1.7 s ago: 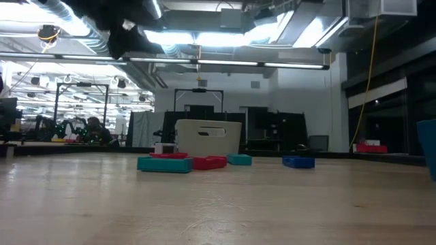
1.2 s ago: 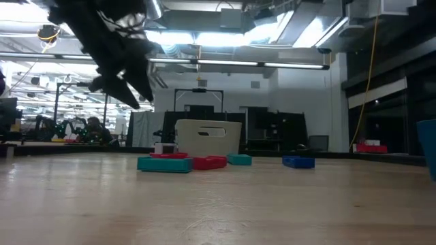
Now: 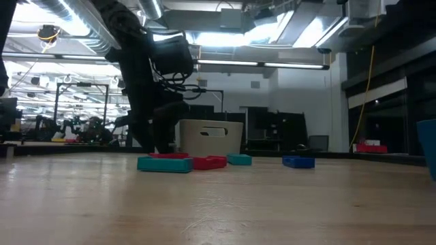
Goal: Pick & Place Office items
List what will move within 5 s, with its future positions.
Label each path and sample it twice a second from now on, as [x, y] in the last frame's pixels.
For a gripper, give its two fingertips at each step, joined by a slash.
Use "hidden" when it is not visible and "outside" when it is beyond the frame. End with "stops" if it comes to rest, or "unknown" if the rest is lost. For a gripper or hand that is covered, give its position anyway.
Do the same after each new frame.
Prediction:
small white box: [166, 149] [177, 130] [189, 111] [198, 98] [197, 109] [197, 116] hidden hidden hidden hidden hidden
robot's left gripper: [155, 158]/[165, 157] [168, 135]/[172, 133] [185, 85]/[188, 81] [189, 109]/[192, 106] [190, 117]/[192, 114] [194, 113]/[199, 105] [187, 105]/[192, 96] [162, 118]/[173, 113] [156, 133]/[164, 131] [155, 149]/[165, 149] [155, 164]/[166, 164]
robot's right gripper: outside/[367, 42] outside/[365, 42] outside/[359, 39] outside/[312, 27] outside/[279, 25] outside/[273, 31] outside/[264, 22] outside/[259, 14] outside/[261, 1] outside outside

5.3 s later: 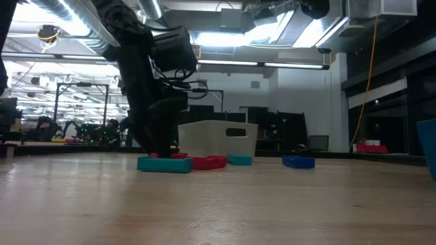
red plastic case: [169, 157] [196, 121] [218, 53] [202, 91] hidden hidden hidden hidden hidden hidden hidden
beige plastic bin: [218, 140] [218, 140] [218, 140] [218, 140] [218, 140] [218, 140] [213, 132] [217, 129] [217, 141] stops
robot's left gripper: [156, 165]/[165, 165] [187, 129]/[195, 121] [217, 53]/[222, 42] [192, 107]/[199, 101] [202, 120]/[207, 117] [201, 142]/[206, 140] [197, 148]/[202, 147] [203, 147]/[211, 143] [226, 115]/[232, 110] [252, 107]/[260, 97] [277, 68]/[292, 52]

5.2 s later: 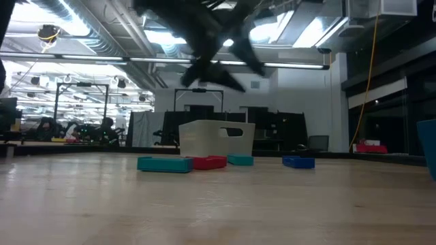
red plastic case: [208, 163] [208, 163] [208, 163] [208, 163] [208, 163] [214, 150] [232, 104] [242, 74] [229, 107] [219, 133] hidden
robot's left gripper: [247, 89]/[264, 74] [216, 113]/[236, 101] [193, 139]/[215, 132] [189, 159]/[214, 153] [190, 178]/[216, 176] [185, 181]/[196, 182] [252, 84]/[264, 71] [224, 88]/[233, 82] [201, 123]/[208, 120] [207, 144]/[213, 141] [204, 146]/[209, 144]

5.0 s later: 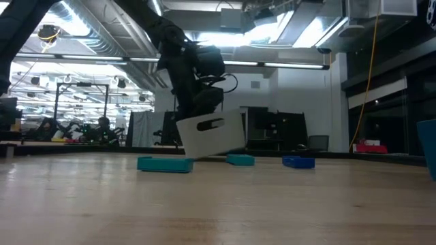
teal plastic case: [165, 165] [165, 165] [165, 165] [165, 165] [165, 165] [165, 165] [191, 124] [224, 73] [248, 43] [234, 92] [225, 124]
beige plastic bin: [212, 134] [220, 140] stops
robot's left gripper: [204, 146]/[209, 144] [227, 125]/[236, 119] [241, 38]/[247, 21] [181, 88]/[175, 79] [176, 130]/[168, 130] [178, 150]/[171, 150] [170, 177]/[161, 182] [181, 165]/[180, 164] [258, 45]/[259, 42] [236, 92]/[238, 90] [230, 129]/[232, 128]

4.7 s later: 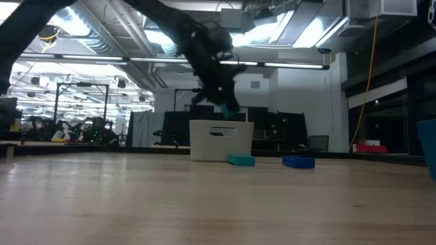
teal plastic case: [228, 112] [222, 133] [222, 137] hidden hidden hidden hidden hidden hidden hidden hidden
teal plastic case: [240, 160] [240, 160] [240, 160] [240, 160] [240, 160] [240, 160] [240, 160] [241, 158] [237, 158] [250, 139] [285, 94]
robot's left gripper: [236, 111]/[238, 110] [229, 135]/[231, 135] [229, 135]/[234, 133] [234, 128]/[244, 123] [249, 108]/[256, 102] [244, 103]/[227, 101] [243, 145]/[218, 153] [247, 149]/[223, 156] [249, 163]/[224, 170] [226, 171]/[213, 173] [312, 74]/[315, 67]

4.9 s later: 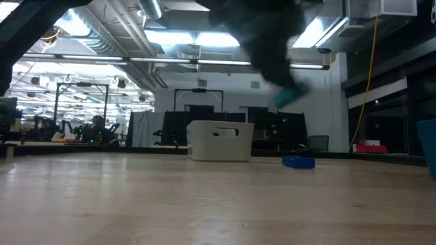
teal plastic case: [291, 95] [263, 92] [235, 89] [214, 87] [220, 125] hidden hidden hidden hidden hidden hidden
robot's left gripper: [294, 101]/[292, 97] [303, 14]/[308, 4] [238, 54]/[242, 46] [214, 84]/[219, 77] [217, 111]/[224, 99] [219, 105]/[225, 90] [228, 79]/[232, 63] [221, 80]/[224, 69] [216, 88]/[212, 78] [239, 28]/[243, 14] outside

